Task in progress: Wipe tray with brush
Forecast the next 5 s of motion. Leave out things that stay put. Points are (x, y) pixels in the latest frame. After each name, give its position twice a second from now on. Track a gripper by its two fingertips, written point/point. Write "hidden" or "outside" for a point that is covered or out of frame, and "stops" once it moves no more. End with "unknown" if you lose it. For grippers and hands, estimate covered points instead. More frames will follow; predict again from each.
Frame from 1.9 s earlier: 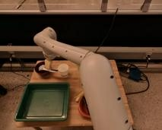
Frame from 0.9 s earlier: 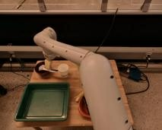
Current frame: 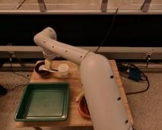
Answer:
white dish brush: (47, 70) (47, 70) (47, 70) (47, 70) (48, 69) (48, 68) (44, 67) (39, 74) (40, 81) (42, 87) (46, 92)
robot's right gripper: (58, 59)/(50, 71) (57, 60)/(49, 73) (56, 64)/(48, 76) (56, 67)/(49, 77) (55, 71)/(52, 76) (53, 72)/(52, 72) (50, 71)/(49, 71) (45, 78)/(45, 78) (46, 85)/(45, 86) (48, 91)/(48, 92) (53, 95)/(52, 96)

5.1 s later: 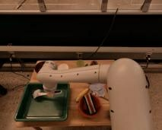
white dish brush: (47, 93) (47, 94) (45, 97) (46, 104) (50, 108) (57, 104) (56, 99) (50, 97) (46, 103) (41, 109) (50, 106)
robot's right gripper: (53, 96)/(53, 97) (53, 96)/(53, 97) (52, 98)/(52, 99) (50, 106)/(50, 107) (57, 109)/(57, 111) (65, 107)/(65, 108) (64, 101)/(64, 102) (56, 97)/(56, 98) (49, 101)/(49, 102) (49, 109)/(49, 110) (60, 110)/(60, 111)

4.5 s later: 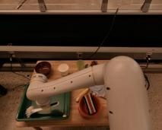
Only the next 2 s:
white dish brush: (41, 109) (50, 106) (58, 102) (56, 100) (48, 101)
robot's right gripper: (49, 109)/(49, 110) (60, 110)/(60, 111) (66, 105)/(66, 106) (62, 101)/(62, 102) (54, 102)/(54, 103)

